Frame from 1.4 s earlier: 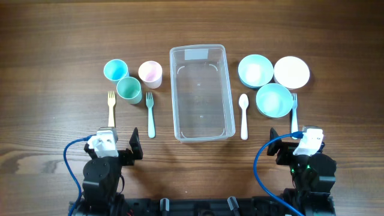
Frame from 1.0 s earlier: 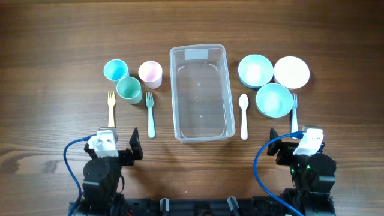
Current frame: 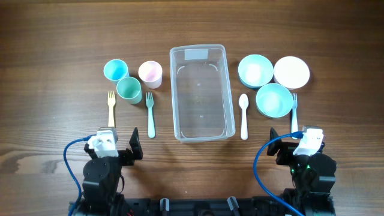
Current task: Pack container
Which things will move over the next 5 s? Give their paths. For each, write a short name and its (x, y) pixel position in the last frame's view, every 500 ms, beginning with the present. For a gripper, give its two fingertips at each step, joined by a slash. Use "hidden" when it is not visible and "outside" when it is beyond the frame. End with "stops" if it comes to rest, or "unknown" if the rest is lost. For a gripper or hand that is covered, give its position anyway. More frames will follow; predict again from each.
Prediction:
green bowl: (274, 100) (274, 100) (274, 100) (274, 100) (274, 100) (273, 99) (251, 64) (209, 61) (195, 68) (195, 73) (196, 74)
left gripper: (136, 128)/(90, 139) (131, 109)/(96, 117) (126, 90)/(102, 95) (122, 71)/(108, 73) (117, 74)/(104, 77) stops
right gripper: (272, 128)/(322, 143) (275, 109)/(315, 120) (278, 89)/(307, 97) (281, 70)/(300, 74) (283, 89)/(299, 93) (285, 99)/(292, 102) (270, 73)/(275, 75) (225, 61)/(230, 60) (209, 62)/(214, 61) (249, 51)/(263, 53) (304, 65)/(317, 70)

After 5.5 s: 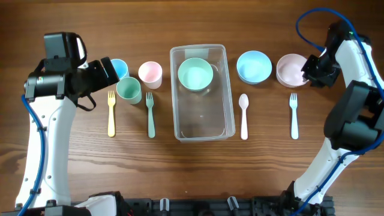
pink bowl: (293, 71) (314, 37) (193, 67) (192, 72) stops
blue bowl: (254, 67) (254, 67) (254, 67) (254, 67) (254, 67) (255, 67) (245, 64) (192, 62) (192, 73) stops
right gripper: (306, 73)/(311, 74) (329, 44)/(334, 46) (208, 64)/(212, 63) (219, 55)/(230, 54) (251, 53)/(265, 54) (269, 63)/(277, 65) (259, 63)/(264, 64) (207, 62)/(212, 60) (216, 67)/(224, 67) (265, 74)/(278, 76) (243, 110)/(253, 110)

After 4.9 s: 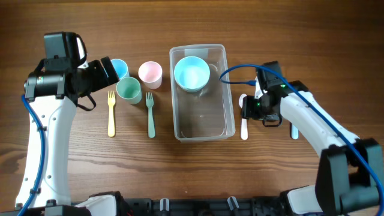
pale pink spoon: (244, 116) (250, 115) (257, 115) (221, 98) (205, 112) (204, 119) (203, 122) stops
blue fork: (294, 116) (294, 116) (294, 116) hidden (294, 116) (294, 116) (294, 116) (294, 116) (273, 118) (237, 122) (202, 125)
right gripper: (242, 110)/(252, 110) (249, 109)/(256, 110) (256, 107)/(261, 109) (221, 103)/(226, 99) (206, 115)/(207, 110) (204, 121)/(206, 115) (255, 99)/(262, 98) (290, 96)/(299, 97) (270, 110)/(276, 109) (237, 119)/(240, 116) (203, 128)/(204, 123)

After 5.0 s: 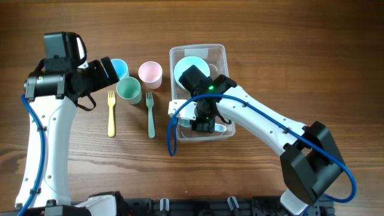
green cup: (130, 90) (130, 90) (130, 90) (130, 90) (130, 90) (131, 91) (144, 86) (151, 83) hidden hidden (213, 93)
left gripper: (117, 74)/(104, 77) (117, 74)/(104, 77) (123, 76)/(103, 79) (157, 78)/(133, 79) (149, 86)/(130, 86) (142, 88)/(134, 88) (144, 85)/(138, 85) (171, 89)/(167, 88) (211, 98)/(207, 95) (199, 90)/(191, 86) (172, 72)/(161, 69)
right gripper: (203, 128)/(204, 123) (214, 107)/(221, 98) (299, 78)/(316, 83) (289, 74)/(305, 79) stops

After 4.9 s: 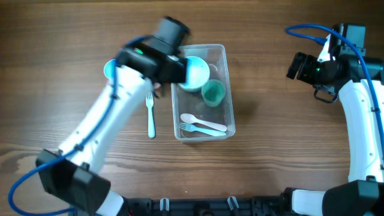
pink cup: (151, 74) (151, 75) hidden hidden hidden (213, 90) (213, 90) (213, 90) hidden (213, 90) (213, 90)
blue cup: (117, 73) (117, 73) (117, 73) (117, 73) (117, 73) hidden (121, 69) (127, 64) hidden (214, 88) (214, 88)
left gripper: (174, 72)/(162, 68) (165, 73)/(156, 71) (176, 75)/(171, 74) (202, 81)/(197, 79) (206, 89)/(200, 86) (144, 66)/(132, 64) (131, 66)/(126, 65) (170, 76)/(165, 74) (199, 92)/(191, 90) (142, 83)/(127, 83) (149, 112)/(134, 113)

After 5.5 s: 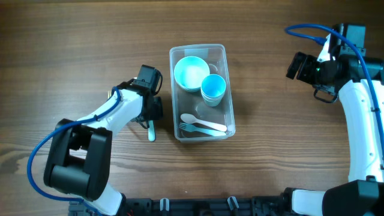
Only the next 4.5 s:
green fork: (150, 118) (146, 95) (196, 114) (205, 125) stops
yellow fork: (112, 113) (112, 113) (112, 113) hidden hidden (112, 113) (112, 114) (118, 107) (173, 106) (204, 124)
left gripper: (152, 113)/(148, 113) (149, 89)/(145, 89) (198, 116)/(198, 112) (169, 113)/(165, 103) (140, 107)/(130, 102) (115, 104)/(100, 107) (116, 104)/(107, 104) (119, 97)/(115, 97) (177, 103)/(175, 100) (186, 110)/(182, 101)

